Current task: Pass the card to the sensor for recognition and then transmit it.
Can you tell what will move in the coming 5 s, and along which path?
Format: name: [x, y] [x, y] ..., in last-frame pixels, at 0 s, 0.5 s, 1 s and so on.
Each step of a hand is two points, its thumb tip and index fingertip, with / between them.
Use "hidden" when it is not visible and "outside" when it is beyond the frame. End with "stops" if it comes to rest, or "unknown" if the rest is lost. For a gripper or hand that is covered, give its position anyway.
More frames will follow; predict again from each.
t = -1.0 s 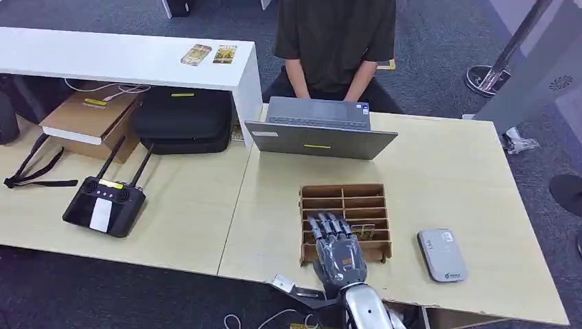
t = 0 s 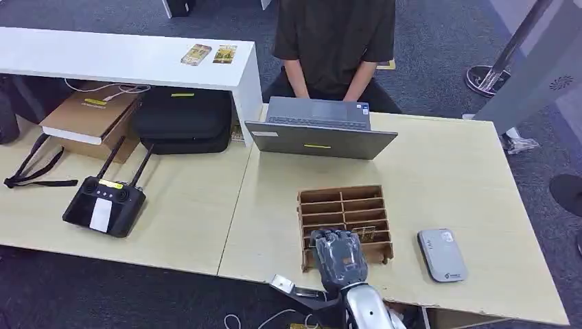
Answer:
yellow printed card: hidden hidden [529, 198] hidden hidden hidden hidden hidden hidden [226, 47] [226, 52]
right robot hand: [318, 249]/[315, 235] [405, 230]/[407, 220] [493, 211]/[499, 205] [484, 166]/[492, 160] [411, 103]/[418, 94] [358, 73]/[364, 61] [319, 66]/[323, 50] [319, 73]/[329, 48] [339, 91]/[373, 41] [400, 127]/[476, 76] [514, 218]/[581, 231]
human hand on the left: outside outside [337, 65]/[336, 76] [349, 61]/[346, 76] [369, 52]/[363, 74] [361, 50]/[351, 74] [334, 53]/[320, 75] [319, 47]/[306, 69] [262, 25]/[250, 40] [228, 38]/[219, 37] [248, 23]/[244, 34]

